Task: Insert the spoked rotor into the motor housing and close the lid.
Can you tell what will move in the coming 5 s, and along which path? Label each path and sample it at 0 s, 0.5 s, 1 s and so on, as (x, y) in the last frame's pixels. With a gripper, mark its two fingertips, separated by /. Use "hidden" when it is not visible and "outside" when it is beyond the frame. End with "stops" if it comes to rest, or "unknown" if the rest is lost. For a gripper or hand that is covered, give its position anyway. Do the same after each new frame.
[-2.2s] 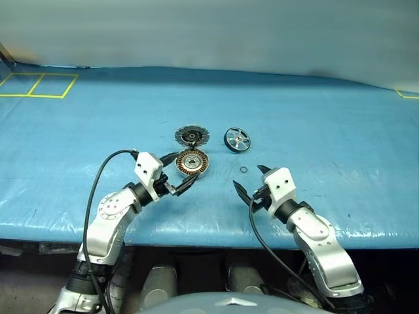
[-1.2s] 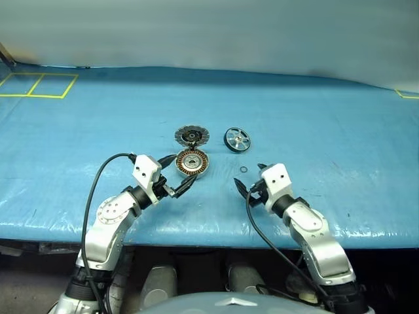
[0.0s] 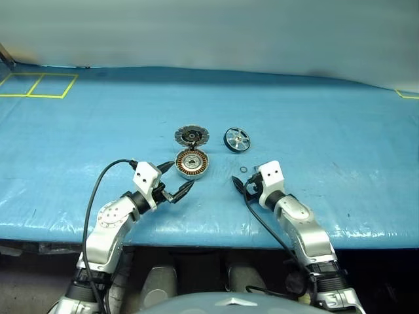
small ring washer: (244, 169) (243, 171) (241, 173) (236, 176) (220, 170) (204, 163) (191, 158) (217, 162) (237, 166) (238, 171) hidden
left gripper: (175, 162)/(194, 181) (175, 162)/(195, 181) (176, 162)/(195, 181) (177, 160)/(197, 180) (170, 161)/(190, 178) (162, 163)/(183, 177) (156, 164)/(179, 175) (161, 163)/(183, 175) (164, 162)/(185, 176) (162, 164)/(183, 177) (160, 167)/(181, 180)
right gripper: (232, 176)/(254, 167) (232, 175)/(250, 168) (235, 176)/(247, 170) (233, 178)/(240, 174) (217, 172)/(224, 167) (201, 166)/(208, 161) (189, 162)/(195, 156) (214, 164)/(221, 159) (231, 167)/(239, 161) (215, 167)/(231, 153) (196, 173)/(206, 154)

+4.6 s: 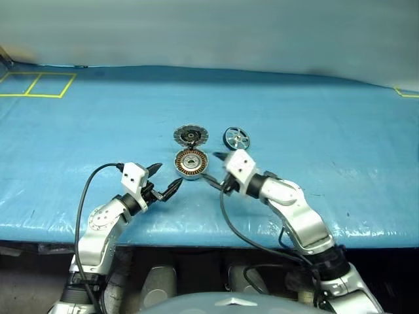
motor housing with copper coils: (192, 164) (192, 164) (192, 164) (191, 164) (191, 164) (191, 164) (192, 164) (201, 174) (205, 187) (206, 182) (209, 181)
round dark motor lid: (192, 135) (192, 135) (192, 135) (191, 135) (191, 135) (191, 135) (193, 135) (200, 145) (206, 156) (207, 152) (209, 151)
left gripper: (162, 164)/(183, 177) (159, 168)/(180, 181) (155, 173)/(177, 185) (157, 174)/(179, 186) (160, 173)/(181, 186) (162, 172)/(183, 185) (163, 171)/(184, 184) (164, 173)/(185, 186) (166, 175)/(185, 188) (167, 174)/(186, 188) (173, 173)/(192, 187)
right gripper: (200, 173)/(213, 154) (195, 173)/(204, 154) (190, 172)/(196, 154) (193, 171)/(195, 155) (194, 170)/(193, 156) (197, 168)/(194, 157) (200, 166)/(195, 158) (207, 176)/(202, 171) (211, 188)/(207, 184) (213, 184)/(208, 179) (213, 185)/(208, 179)

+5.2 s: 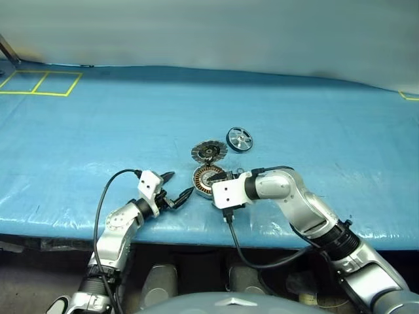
motor housing with copper coils: (209, 181) (218, 180) (217, 180) (217, 180) (214, 180) (209, 180) stops
left gripper: (175, 172)/(194, 187) (191, 178)/(210, 194) (174, 189)/(188, 210) (165, 183)/(179, 203) (167, 182)/(182, 201) (168, 182)/(183, 201) (171, 181)/(185, 200) (178, 180)/(192, 199) (179, 182)/(194, 201) (181, 183)/(197, 202) (185, 181)/(201, 202)
right gripper: (213, 186)/(208, 179) (223, 183)/(228, 160) (247, 181)/(262, 168) (241, 180)/(244, 176) (232, 182)/(234, 179) (228, 187)/(231, 183) (237, 183)/(246, 176) (231, 178)/(247, 169) (232, 175)/(242, 169) (232, 173)/(239, 168) (232, 171)/(238, 166)

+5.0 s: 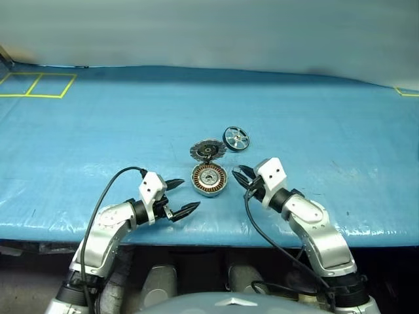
small ring washer: (236, 169) (219, 172) (209, 174) stops
left gripper: (185, 181)/(201, 202) (180, 181)/(194, 203) (176, 180)/(189, 202) stops
right gripper: (232, 171)/(238, 166) (216, 174)/(222, 169) (206, 177)/(212, 171) (204, 178)/(212, 170) (203, 179)/(213, 170) (201, 181)/(214, 168) (206, 174)/(210, 169) (206, 172)/(209, 169) (206, 173)/(208, 170) (205, 173)/(208, 171) (203, 176)/(205, 173)

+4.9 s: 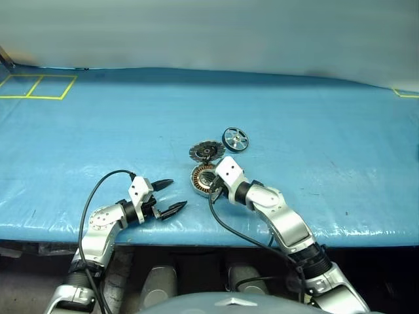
left gripper: (174, 180)/(188, 201) (174, 181)/(188, 202) (174, 181)/(188, 202) (175, 183)/(189, 204) (181, 178)/(195, 202) (190, 164)/(205, 190) (185, 168)/(199, 193) (181, 167)/(197, 190) (177, 168)/(194, 189) (178, 171)/(195, 192) (178, 174)/(195, 195)
right gripper: (202, 175)/(205, 173) (205, 177)/(208, 174) (208, 172)/(210, 169) (207, 176)/(209, 173) (206, 177)/(209, 174) (209, 176)/(211, 173) (224, 169)/(226, 165) (228, 154)/(233, 149) (231, 142)/(238, 135) (234, 143)/(240, 136) (237, 144)/(243, 137)

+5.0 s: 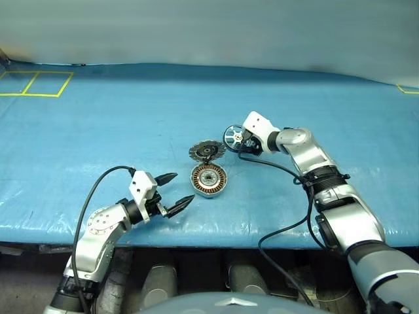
spoked rotor: (236, 139) (235, 139) (234, 143) (232, 148) (230, 152) (230, 152) (228, 153) (229, 154) (230, 155) (231, 160) (253, 166)
left gripper: (178, 174)/(195, 195) (178, 174)/(195, 195) (179, 174)/(196, 195) (181, 173)/(198, 194) (185, 172)/(200, 194) (191, 164)/(207, 187) (189, 167)/(205, 190) stops
right gripper: (237, 144)/(243, 137) (236, 146)/(241, 140) (243, 154)/(246, 146) (253, 164)/(253, 154) (262, 167)/(258, 154) (230, 155)/(234, 138) (229, 154)/(235, 148) (232, 157)/(237, 151) (235, 161)/(238, 155) (235, 164)/(238, 158) (255, 170)/(259, 164)

